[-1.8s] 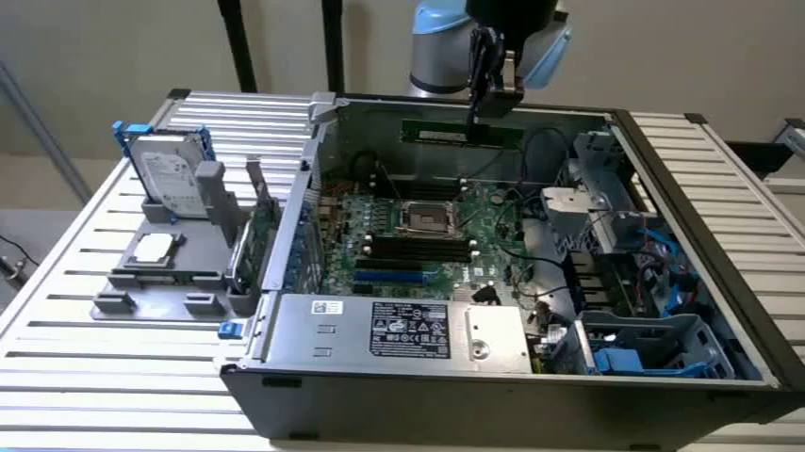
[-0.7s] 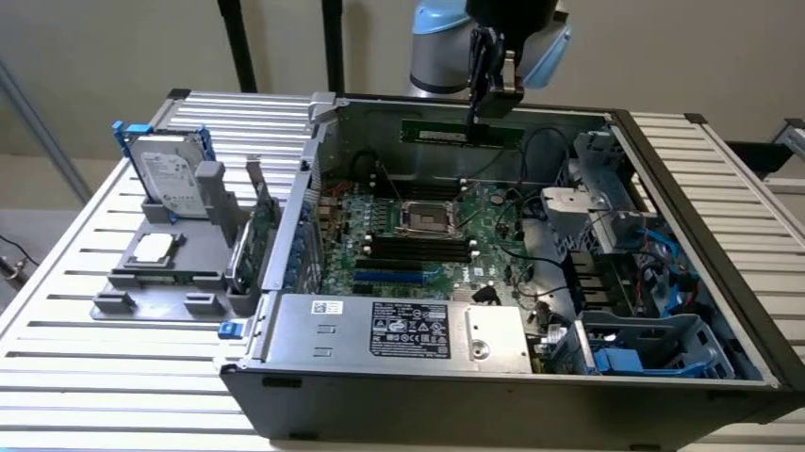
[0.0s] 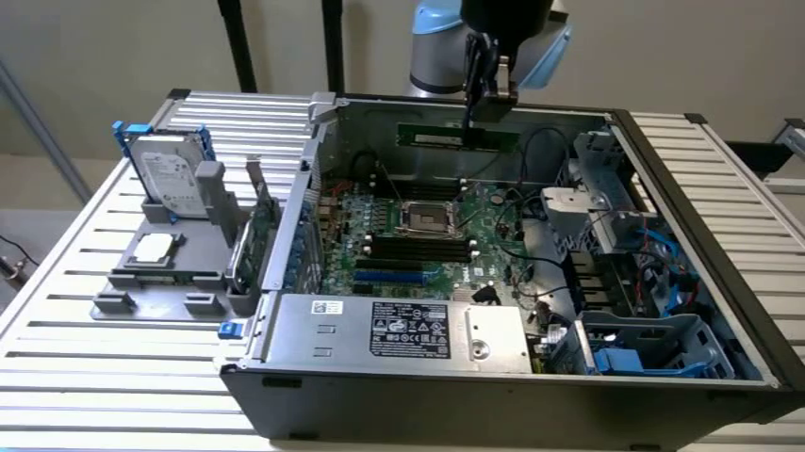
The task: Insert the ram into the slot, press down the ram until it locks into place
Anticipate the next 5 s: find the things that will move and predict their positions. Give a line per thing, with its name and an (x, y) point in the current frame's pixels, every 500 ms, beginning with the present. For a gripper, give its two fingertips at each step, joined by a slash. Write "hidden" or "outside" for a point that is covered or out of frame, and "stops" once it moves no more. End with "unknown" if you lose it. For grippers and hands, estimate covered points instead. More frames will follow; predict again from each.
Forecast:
green RAM stick: (457, 138) (454, 147) (447, 154) (436, 161) (435, 166) (434, 172) (434, 180) (433, 185) (433, 191) (432, 197) (432, 202)
gripper: (472, 132)/(473, 133) (469, 139)/(469, 141) (463, 146)/(464, 148) (453, 152)/(453, 154) (450, 158)/(450, 160) (449, 164)/(449, 165) (449, 170)/(450, 171) (448, 175)/(448, 177) (447, 181)/(447, 182) (446, 186)/(446, 188) (444, 192)/(445, 193)

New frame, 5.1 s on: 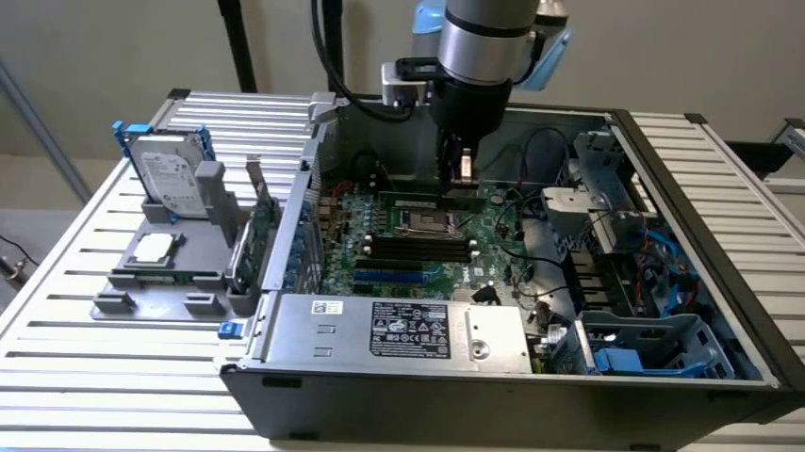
green RAM stick: (431, 203) (431, 209) (430, 215) (429, 221) (427, 226) (426, 230) (425, 233) (425, 235) stops
gripper: (444, 193)/(444, 195) (443, 198)/(443, 200) (442, 204)/(442, 206) (441, 209)/(441, 211) (439, 215)/(439, 216) (435, 220)/(435, 222) (433, 223)/(434, 225) (433, 225)/(434, 227) stops

